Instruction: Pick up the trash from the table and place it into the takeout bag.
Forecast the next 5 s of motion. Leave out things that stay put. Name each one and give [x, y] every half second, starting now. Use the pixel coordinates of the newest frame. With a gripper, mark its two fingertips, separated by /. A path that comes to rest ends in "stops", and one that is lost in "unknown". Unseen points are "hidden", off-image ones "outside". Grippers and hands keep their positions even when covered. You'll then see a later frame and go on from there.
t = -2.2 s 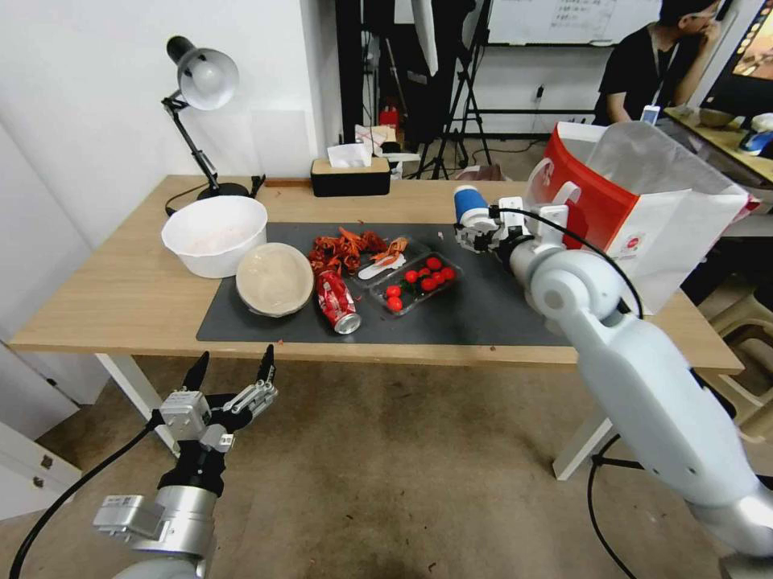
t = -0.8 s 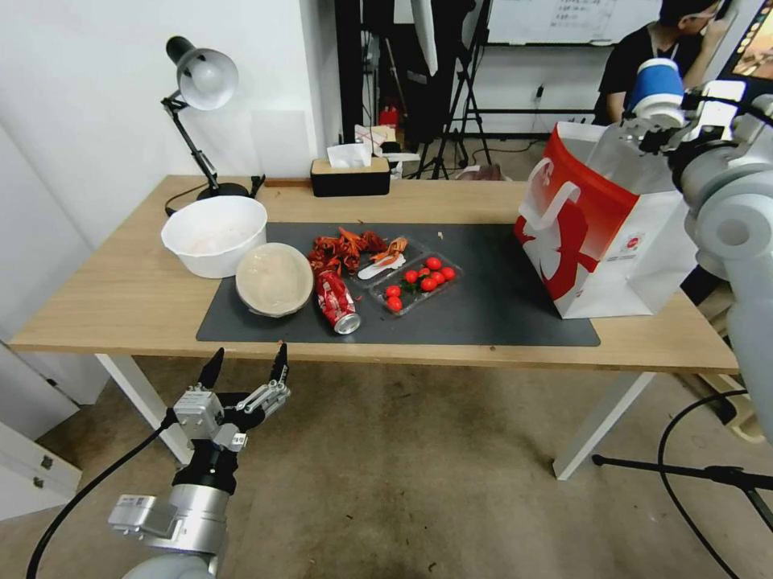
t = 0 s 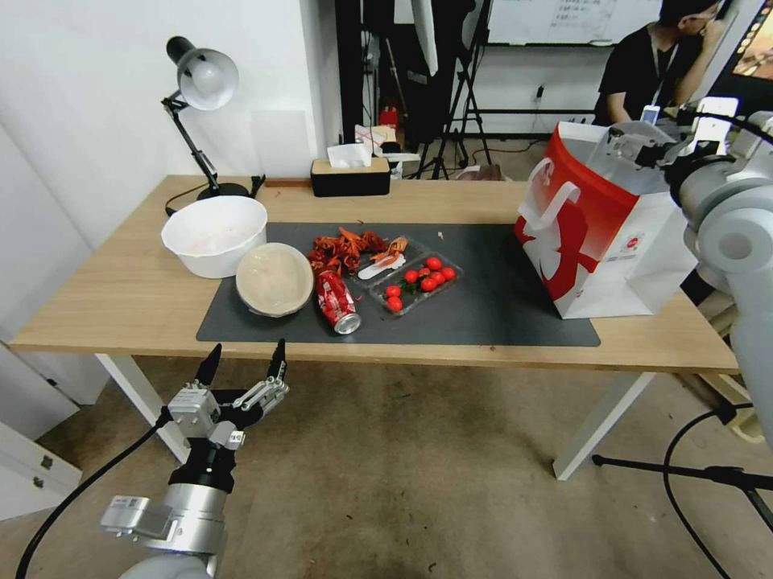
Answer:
robot's left gripper: [223, 345]/[283, 341] [222, 347]/[282, 341] [224, 347]/[284, 342] [224, 347]/[283, 342] [224, 351]/[283, 345] [226, 352]/[285, 344] [234, 354]/[293, 347] [281, 345]/[338, 349] [275, 346]/[329, 344] [269, 336]/[307, 312] [278, 331]/[303, 298]
robot's right gripper: [686, 131]/[614, 126] [640, 135]/[573, 130] [603, 185]/[536, 194] [606, 253]/[540, 261] [595, 330]/[536, 335] [572, 356]/[517, 361] [571, 368]/[516, 372] [571, 368]/[516, 375] [574, 370]/[518, 377] [577, 370]/[520, 377] [582, 371]/[524, 377]

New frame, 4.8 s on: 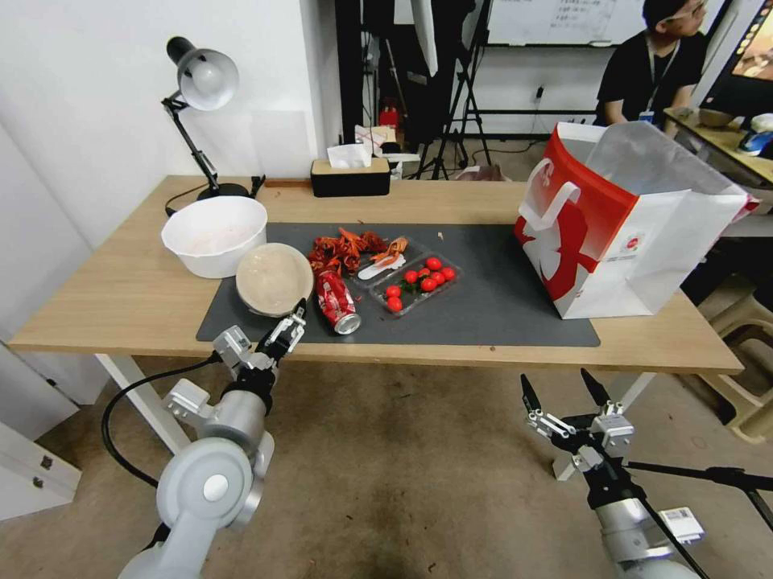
beige paper bowl: [274, 280] [274, 280] [275, 279] [278, 266] [286, 227] [294, 188] [339, 165] [394, 144] [471, 115] [545, 87] [643, 77]
robot's left gripper: [277, 331]/[305, 300] [275, 329]/[298, 294] [279, 318]/[291, 297] [283, 309]/[283, 309] [278, 282]/[278, 282] [285, 245]/[285, 245] [326, 222]/[326, 222] [373, 198]/[373, 198] [442, 165]/[442, 165] [506, 135]/[506, 135] [569, 125]/[569, 125]
robot's right gripper: [581, 370]/[523, 377] [583, 371]/[525, 378] [582, 373]/[524, 379] [580, 373]/[522, 379] [575, 372]/[518, 379] [572, 374]/[514, 381] [578, 377]/[519, 383] [578, 381]/[518, 385] [583, 385]/[522, 388] [587, 390]/[525, 392] [589, 392]/[527, 394]

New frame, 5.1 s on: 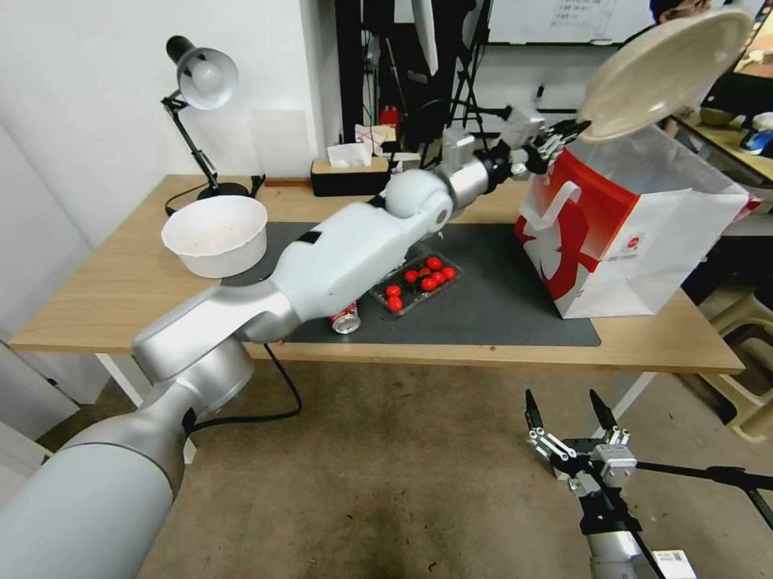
beige paper bowl: [663, 75] [651, 135] [653, 187] stops
robot's left gripper: [584, 122]/[584, 122] [601, 112]/[614, 123] [588, 96]/[621, 125] [448, 111]/[501, 123] [361, 161]/[415, 163] [303, 209]/[356, 209] [277, 252]/[331, 251] [258, 284]/[313, 281] [236, 323]/[295, 317] [232, 366]/[292, 360] [241, 364]/[300, 357]
robot's right gripper: [589, 392]/[528, 393] [589, 392]/[528, 392] [591, 390]/[530, 391] [592, 385]/[531, 386] [587, 383]/[527, 385] [582, 381]/[522, 384] stops

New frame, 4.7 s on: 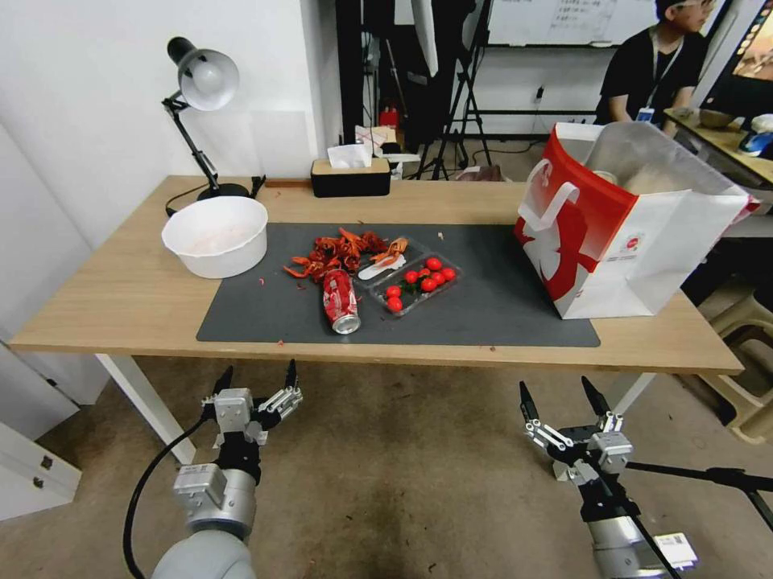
red soda can: [341, 302] [341, 302] [341, 302] [341, 302] [341, 302] [341, 302] [341, 302] [339, 301] [335, 284] [367, 231] [450, 155]
robot's left gripper: [235, 369]/[294, 362] [246, 344]/[303, 337] [286, 299]/[336, 294] [313, 289]/[359, 285] [320, 295]/[366, 294] [329, 303]/[375, 303] [322, 308]/[369, 307] [327, 314]/[364, 311] [324, 306]/[348, 303] [365, 227]/[387, 231] [449, 159]/[474, 164]
robot's right gripper: [581, 379]/[522, 384] [584, 378]/[524, 383] [582, 378]/[523, 384] [589, 383]/[528, 387] [592, 386]/[531, 390] [594, 389]/[531, 393] stops

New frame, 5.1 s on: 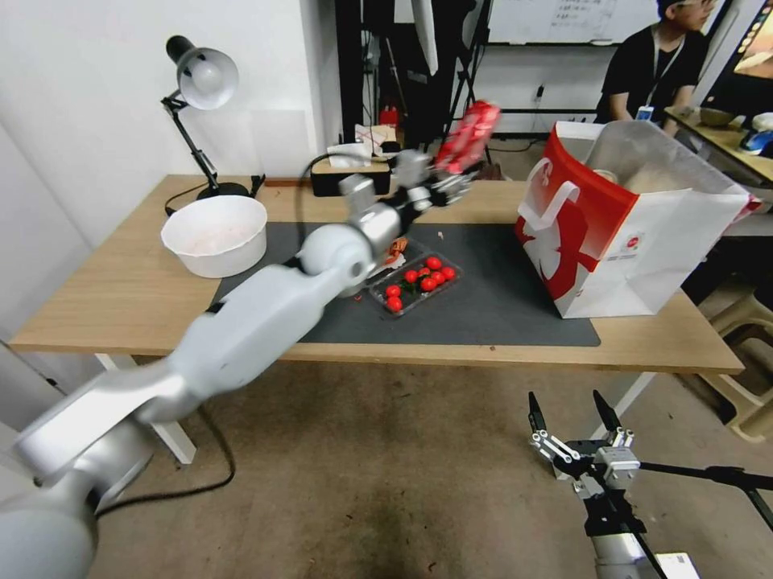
red soda can: [466, 140] [540, 119] [607, 98] [672, 88] [620, 106] [627, 131] hidden hidden hidden hidden hidden
robot's left gripper: [476, 152]/[501, 159] [526, 137]/[553, 147] [604, 87]/[626, 113] [641, 81]/[643, 119] [605, 100]/[603, 136] [604, 89]/[603, 143] [621, 69]/[625, 140] [509, 96]/[553, 134] [440, 144]/[493, 155] [387, 161]/[440, 165] [329, 210]/[379, 213]

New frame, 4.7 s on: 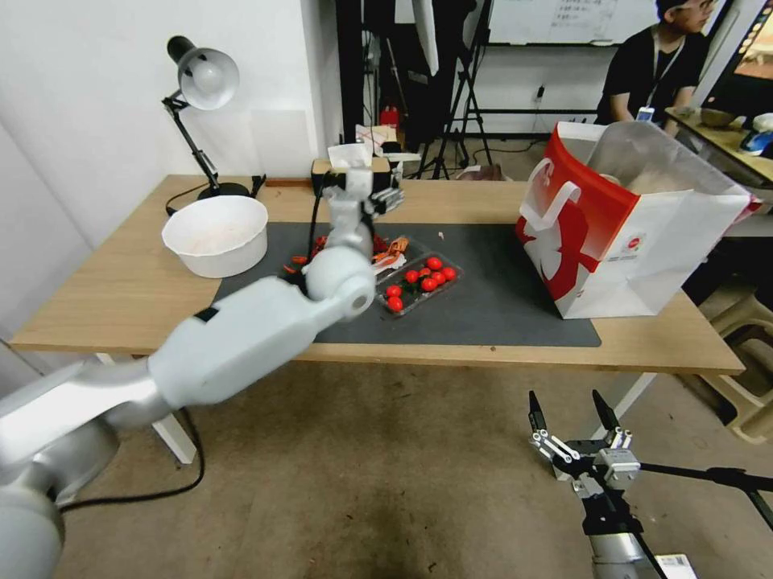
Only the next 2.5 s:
robot's left gripper: [345, 175]/[397, 176] [322, 223]/[373, 225] [292, 251]/[344, 251] [263, 298]/[317, 299] [239, 350]/[295, 346] [239, 373]/[296, 369]
robot's right gripper: [592, 392]/[532, 394] [587, 389]/[527, 392] [579, 388]/[520, 392] [578, 385]/[520, 391] [580, 381]/[523, 386] [589, 381]/[531, 383]

